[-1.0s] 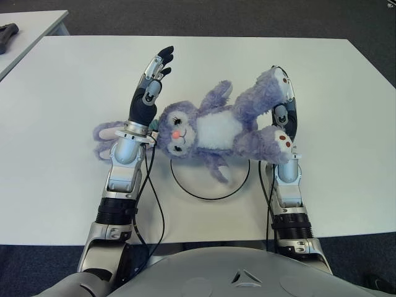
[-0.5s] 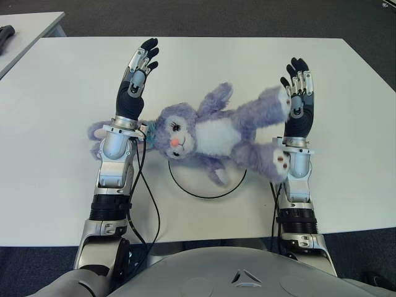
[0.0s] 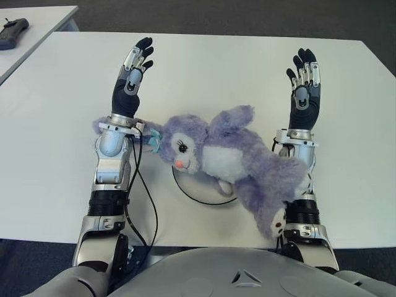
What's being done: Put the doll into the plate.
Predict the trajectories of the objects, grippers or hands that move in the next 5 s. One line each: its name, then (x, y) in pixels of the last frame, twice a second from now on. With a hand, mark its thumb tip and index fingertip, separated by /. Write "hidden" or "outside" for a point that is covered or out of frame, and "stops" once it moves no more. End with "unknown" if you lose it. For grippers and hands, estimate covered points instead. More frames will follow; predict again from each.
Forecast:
purple plush bunny doll: (224, 164) (229, 168) (228, 166) (228, 164) (229, 165) (228, 165) (228, 163) (229, 161) (229, 159) (228, 154) (229, 150)
left robot hand: (137, 69)/(148, 38) (134, 61)/(145, 33) (134, 54)/(143, 30) (146, 53)/(150, 34) (167, 55)/(166, 42) (178, 59)/(175, 50) (180, 63)/(178, 56) (179, 65)/(175, 58) (175, 66)/(171, 59) (172, 69)/(167, 62) (170, 70)/(164, 64)
right robot hand: (301, 87)/(308, 50) (297, 84)/(311, 47) (290, 84)/(308, 51) (283, 85)/(301, 53) (272, 88)/(288, 57) (264, 91)/(280, 60) (262, 92)/(278, 62) (261, 93)/(279, 63) (260, 93)/(280, 62) (258, 93)/(276, 63) (253, 90)/(270, 64)

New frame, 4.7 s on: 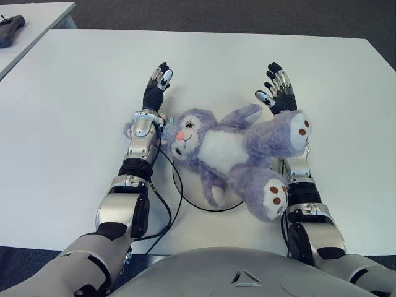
purple plush bunny doll: (228, 152) (229, 148) (230, 145) (230, 142) (230, 141) (230, 143) (230, 145) stops
left robot hand: (170, 70)/(165, 64) (169, 69)/(163, 64) (168, 69)/(162, 64) (168, 70)/(161, 66) (169, 72)/(163, 67) (170, 72)/(164, 66) (172, 73)/(165, 65) (175, 76)/(168, 67) (177, 76)/(169, 67) stops
right robot hand: (257, 93)/(274, 63) (250, 88)/(267, 65) (244, 84)/(260, 66) (247, 83)/(264, 69) (251, 82)/(270, 69) (255, 79)/(275, 64) stops

